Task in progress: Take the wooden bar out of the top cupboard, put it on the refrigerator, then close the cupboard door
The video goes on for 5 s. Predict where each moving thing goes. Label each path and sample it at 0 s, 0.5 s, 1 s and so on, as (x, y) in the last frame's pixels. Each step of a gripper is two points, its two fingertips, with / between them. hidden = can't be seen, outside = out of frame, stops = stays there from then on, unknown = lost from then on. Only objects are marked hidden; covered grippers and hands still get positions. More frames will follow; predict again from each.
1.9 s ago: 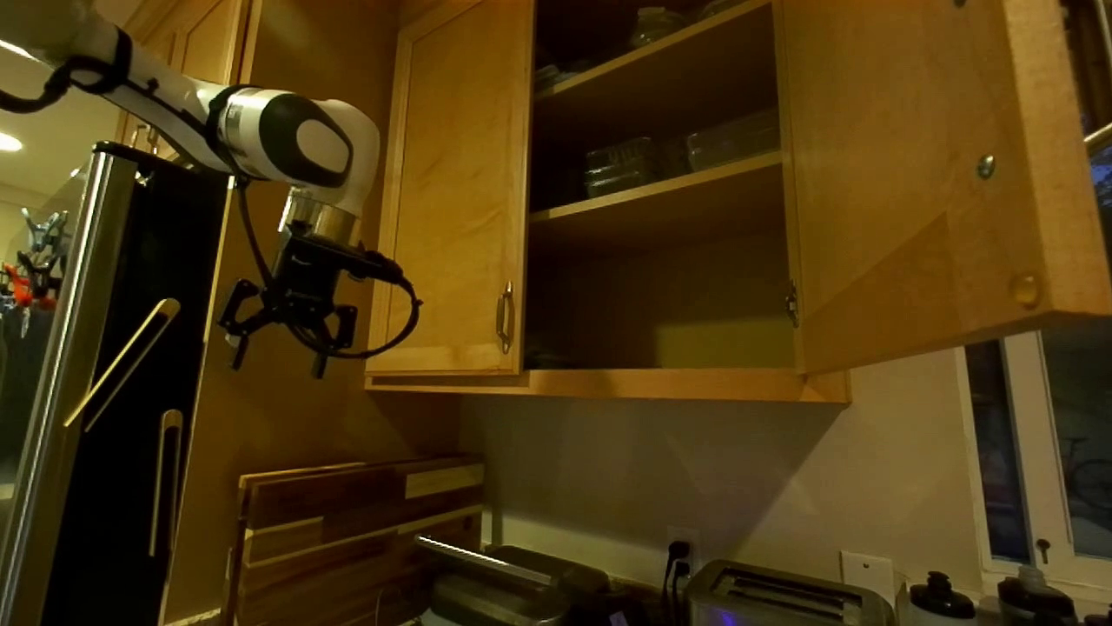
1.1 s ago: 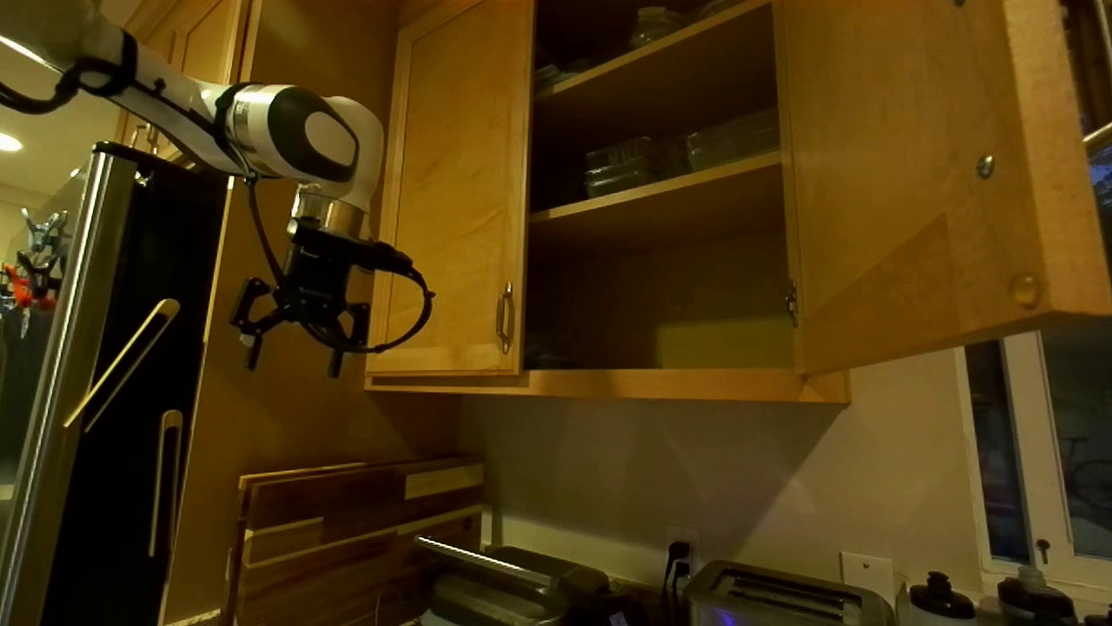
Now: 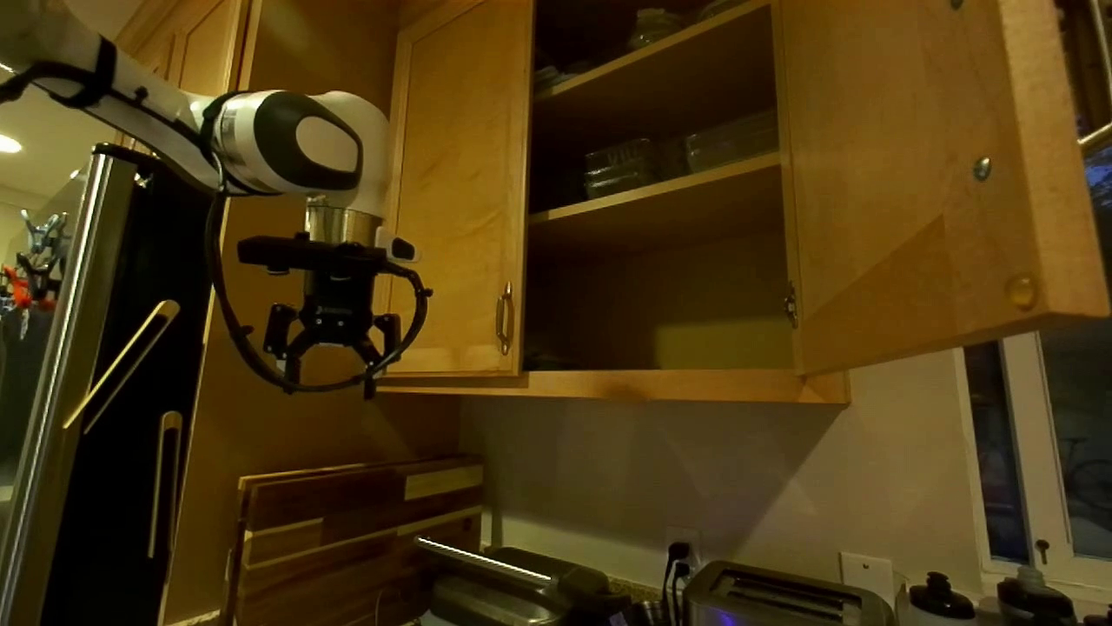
gripper: (368, 396)/(296, 390) (379, 403)/(313, 401) (382, 402)/(321, 400) (439, 401)/(393, 400) (494, 400)/(463, 401) (500, 405)/(481, 401) (533, 398)/(502, 403) (601, 382)/(550, 394) (663, 370)/(592, 395) (668, 371)/(595, 395) (789, 338)/(654, 389)

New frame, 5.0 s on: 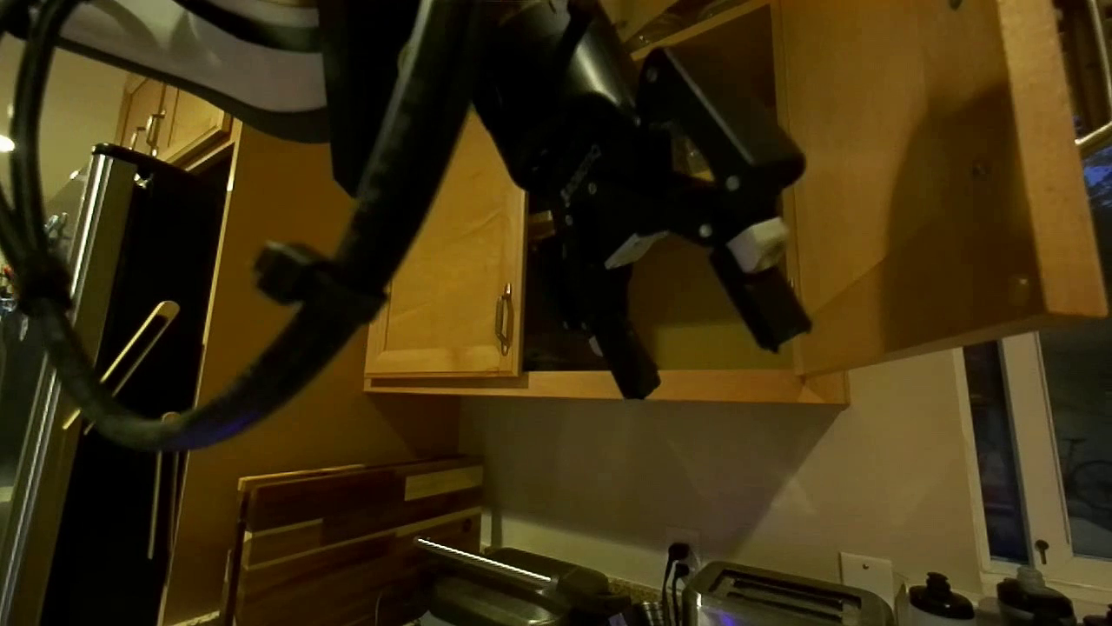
wooden cupboard door: (931, 163) (931, 163) (924, 163) (916, 163) (909, 163) (794, 163) (697, 169) (633, 175) (624, 177) stops
gripper: (789, 338)/(654, 389) (1042, 271)/(789, 361) outside/(894, 344) outside/(916, 355) (1102, 264)/(855, 366) (908, 261)/(723, 355) (612, 248)/(503, 324) (489, 293)/(399, 340) (469, 303)/(382, 339) (525, 314)/(428, 353) (597, 331)/(506, 359)

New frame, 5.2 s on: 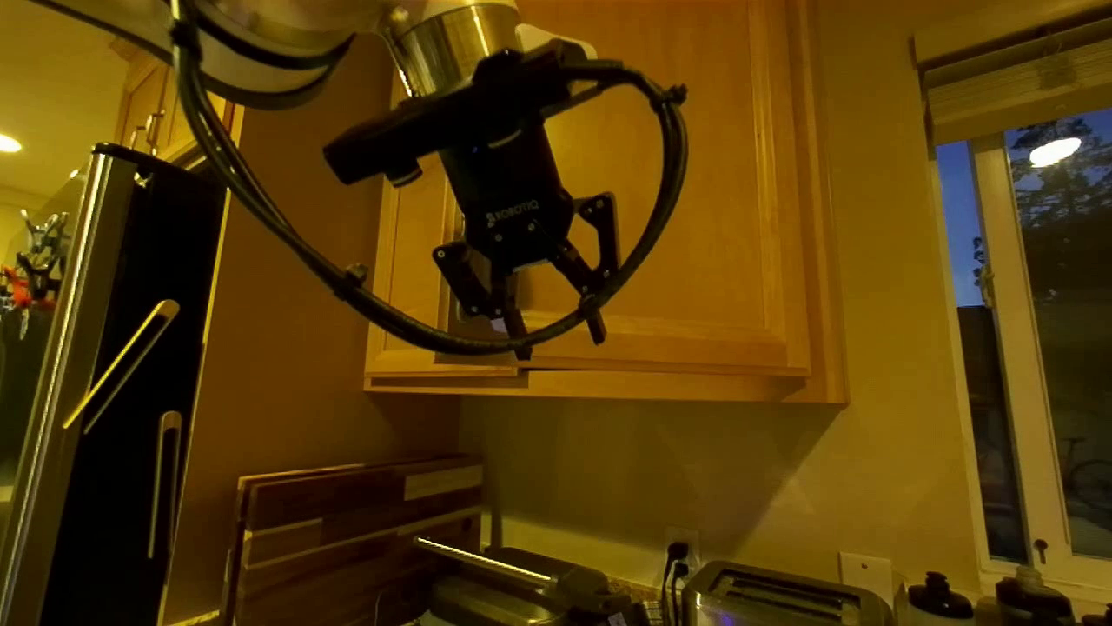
wooden cupboard door: (622, 177) (624, 178) (629, 179) (638, 180) (648, 180) (657, 181) (661, 181) (662, 181) stops
gripper: (602, 339)/(531, 355) (534, 312)/(519, 315) (482, 304)/(479, 304) (462, 317)/(459, 318) (558, 373)/(554, 374) (687, 359)/(627, 378) (686, 358)/(621, 378) (590, 293)/(514, 317) (532, 280)/(491, 292) (523, 309)/(514, 312) (526, 317)/(524, 318)

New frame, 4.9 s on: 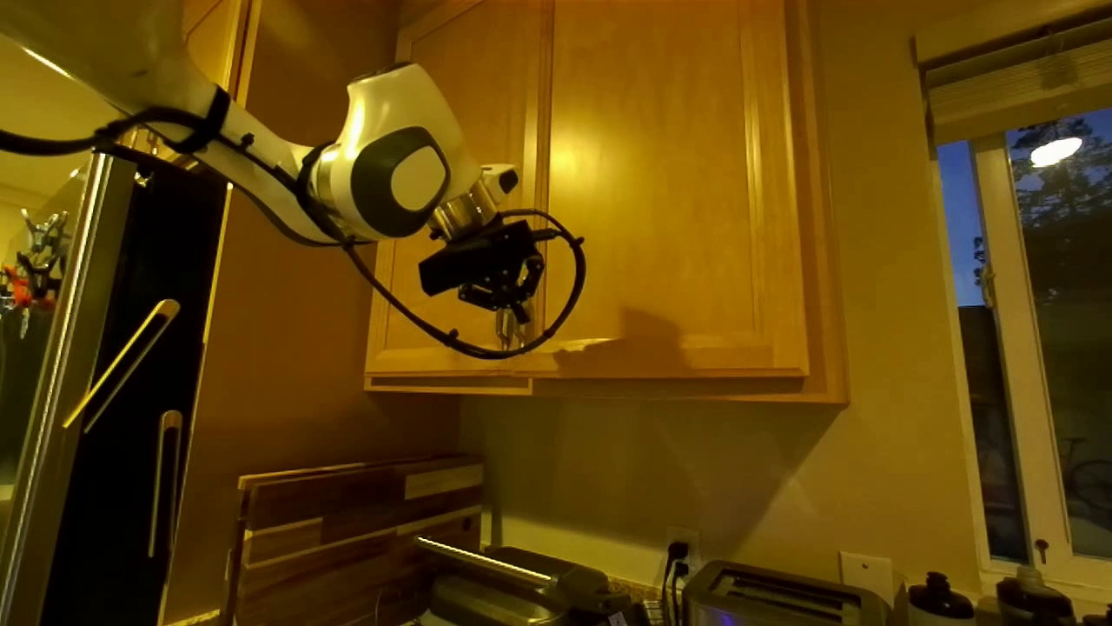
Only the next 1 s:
gripper: (525, 318)/(523, 319) (536, 320)/(522, 325) (527, 359)/(485, 367)

